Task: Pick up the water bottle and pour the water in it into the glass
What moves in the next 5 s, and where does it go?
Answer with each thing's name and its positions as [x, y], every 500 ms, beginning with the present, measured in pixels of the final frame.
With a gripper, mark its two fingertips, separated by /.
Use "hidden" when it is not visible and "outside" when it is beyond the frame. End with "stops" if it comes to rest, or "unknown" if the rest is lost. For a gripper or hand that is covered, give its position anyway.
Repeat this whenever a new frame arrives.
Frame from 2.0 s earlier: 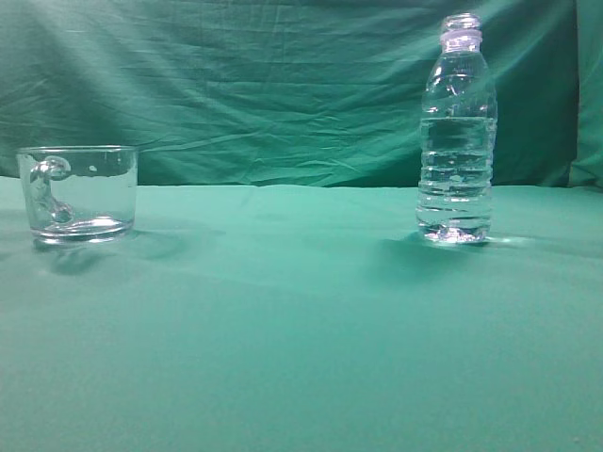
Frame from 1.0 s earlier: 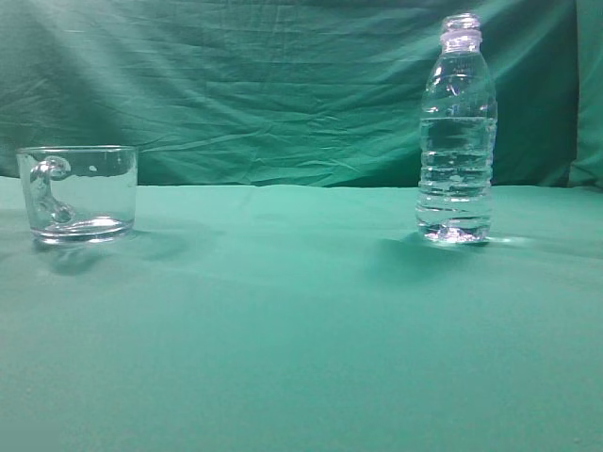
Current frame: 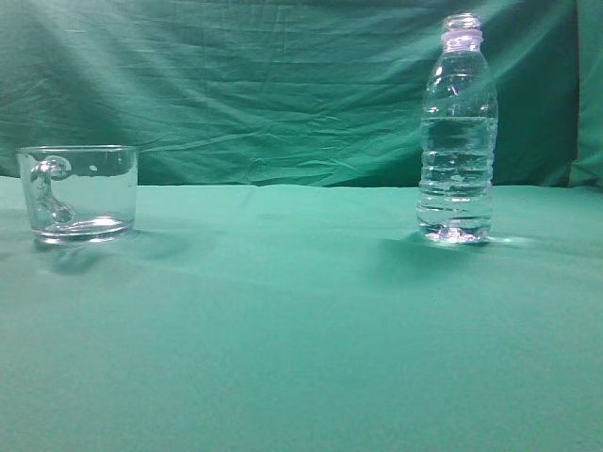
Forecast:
clear plastic water bottle: [458, 135] [458, 135] [458, 135] [458, 135] [458, 135] [458, 135] [458, 135] [458, 135] [460, 136] [457, 128] [427, 61]
robot's right gripper: outside outside outside outside [504, 74]/[564, 92] [450, 95]/[515, 108] [413, 131]/[471, 140] [420, 141]/[455, 146] [422, 142]/[453, 147] [420, 142]/[449, 146] [386, 61]/[411, 58]

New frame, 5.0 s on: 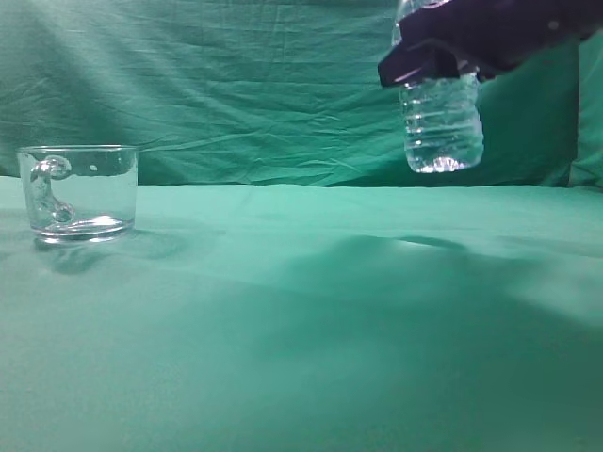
clear plastic water bottle: [434, 63] [337, 32] [248, 56] [215, 69] [181, 83] [181, 89] [186, 90] [190, 90] [194, 89] [195, 89] [203, 71]
robot's right gripper: [390, 69]/[416, 67] [296, 49]/[320, 40] [215, 92]/[234, 76] [166, 111]/[177, 87] [159, 118]/[162, 90] [177, 123]/[174, 94] [180, 122]/[175, 92] [185, 121]/[178, 92] [189, 121]/[182, 91] [190, 121]/[183, 91] [182, 119]/[191, 93]

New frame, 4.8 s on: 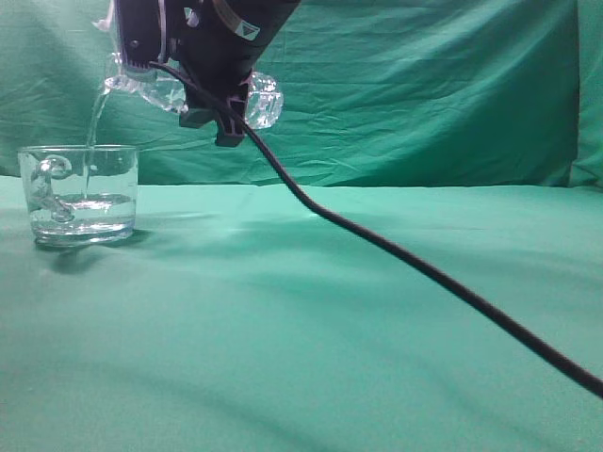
clear plastic water bottle: [196, 90] [216, 31] [328, 0] [480, 0] [497, 46] [466, 115] [460, 135] stops
robot's right gripper: [188, 120]/[185, 91] [170, 69]/[200, 63] outside outside [451, 70]/[475, 76] [415, 125]/[436, 128] [415, 138]/[443, 145] [413, 24]/[458, 46] outside outside outside

